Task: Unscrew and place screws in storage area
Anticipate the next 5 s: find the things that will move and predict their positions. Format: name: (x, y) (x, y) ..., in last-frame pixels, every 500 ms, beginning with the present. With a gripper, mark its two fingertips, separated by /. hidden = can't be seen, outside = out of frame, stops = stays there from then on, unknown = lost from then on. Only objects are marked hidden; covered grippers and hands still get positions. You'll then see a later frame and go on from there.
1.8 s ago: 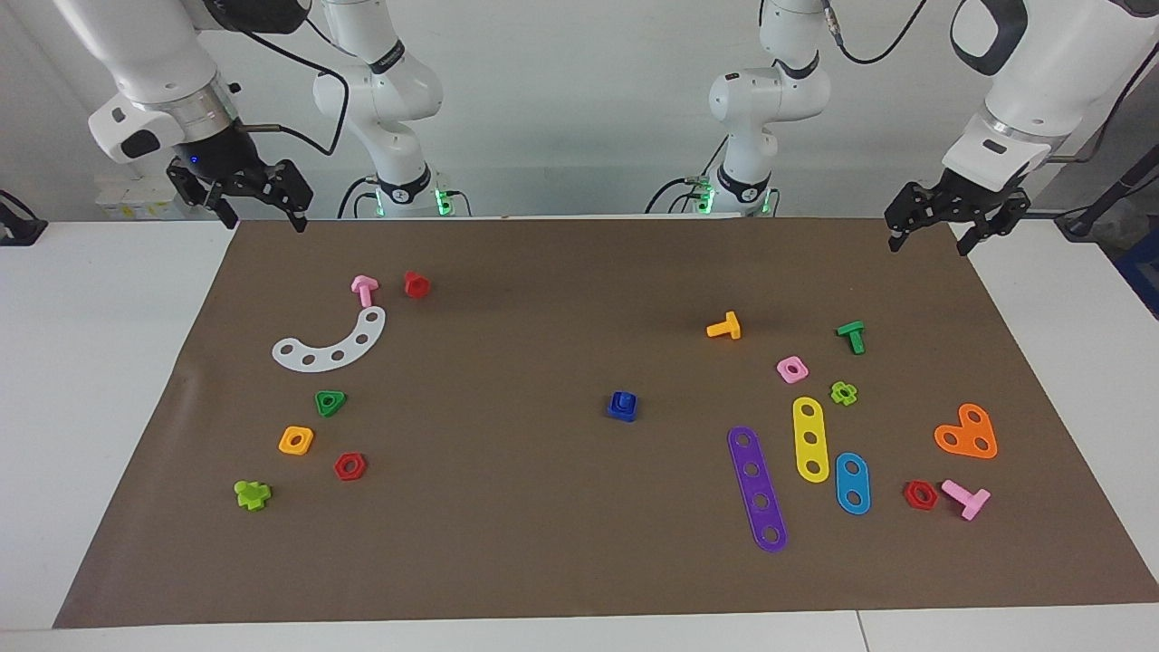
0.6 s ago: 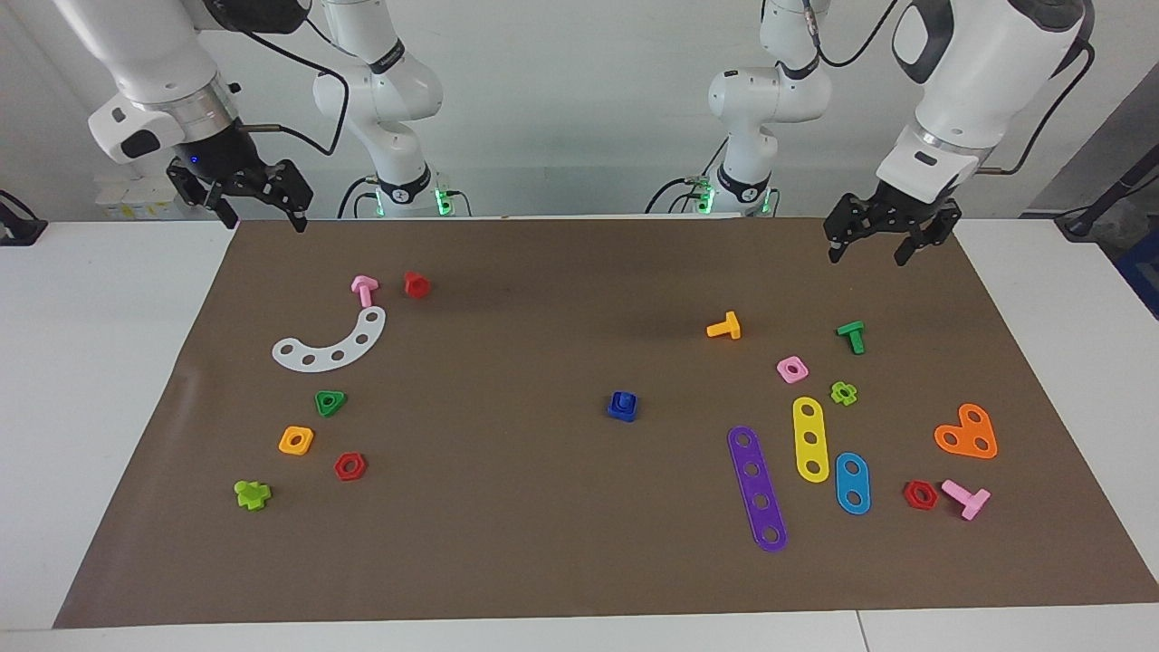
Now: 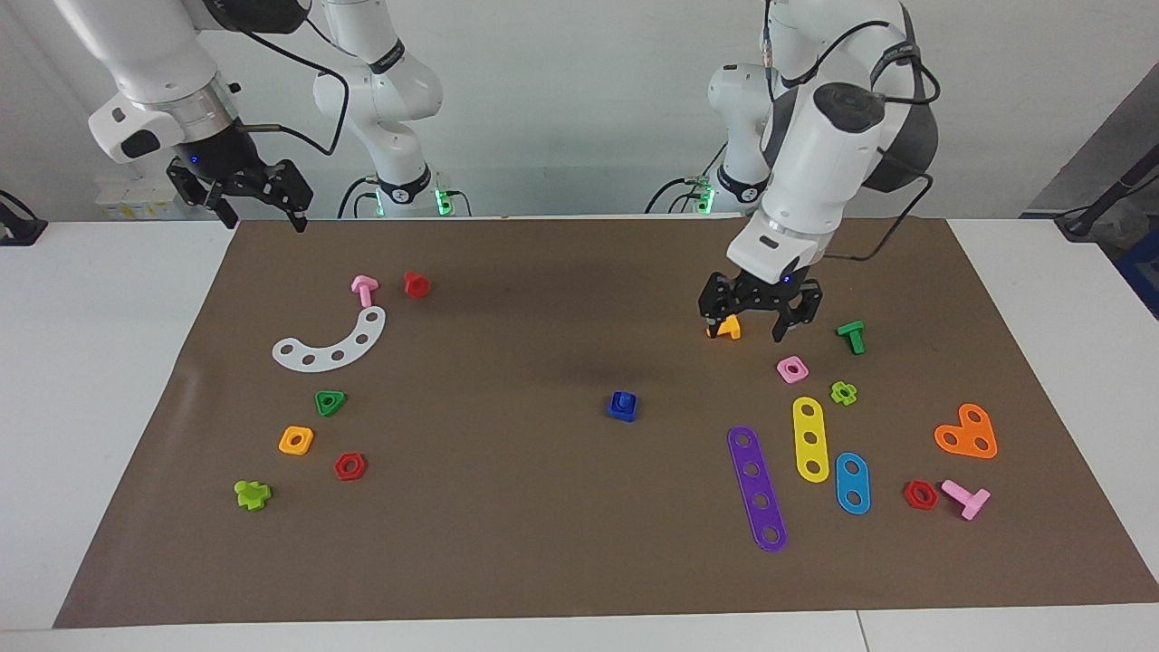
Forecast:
blue square nut: (623, 402) (623, 402) (623, 402) (623, 402) (623, 402) (623, 402) (623, 400) (625, 397) (649, 399) (723, 409) (754, 401)
robot's left gripper: (716, 336)/(775, 339) (641, 385)/(694, 393) (602, 396)/(650, 407) (599, 394)/(642, 406) (603, 397)/(640, 407) (607, 400)/(638, 408) (611, 402)/(635, 408) (612, 396)/(637, 402) (660, 402)/(687, 406) (744, 406)/(770, 413) (743, 393)/(767, 400)

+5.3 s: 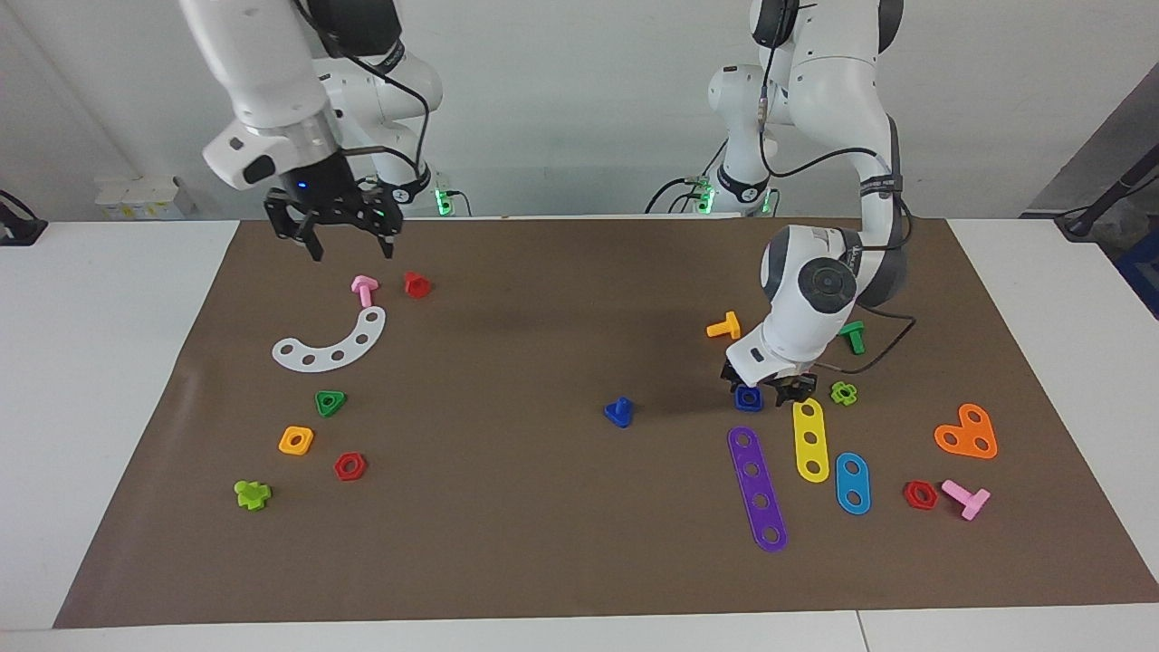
blue triangular-head screw: (619, 413) (619, 413) (619, 413) (619, 413) (619, 413) (619, 413) (619, 413) (619, 414) (566, 413) (437, 410) (386, 408)
robot's left gripper: (739, 388)/(779, 400) (810, 374)/(865, 384) (885, 337)/(942, 341) (918, 289)/(978, 288) (916, 265)/(976, 260) (902, 271)/(963, 267) (882, 272)/(942, 269) (875, 274)/(934, 272) (872, 272)/(930, 271) (890, 257)/(951, 255) (890, 253)/(951, 251)
robot's right gripper: (321, 256)/(387, 253) (510, 346)/(568, 349) (583, 395)/(636, 399) (602, 410)/(636, 412) (604, 409)/(634, 411) (612, 407)/(633, 408) (612, 409)/(632, 409) (617, 409)/(628, 409) (575, 412)/(587, 413) (410, 402)/(422, 403) (371, 405)/(382, 405)

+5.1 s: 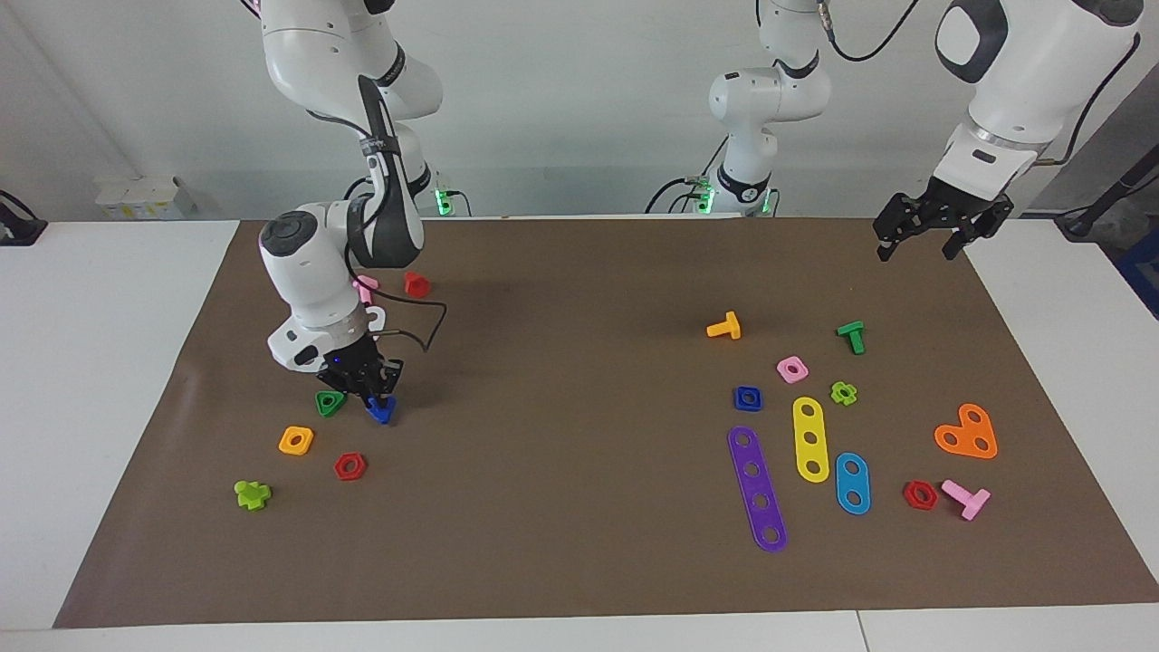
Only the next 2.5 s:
robot's right gripper: (369, 405)/(380, 405) (362, 405)/(379, 404) (310, 385)/(367, 383) (255, 277)/(319, 278) (244, 261)/(308, 264) (245, 260)/(308, 263)

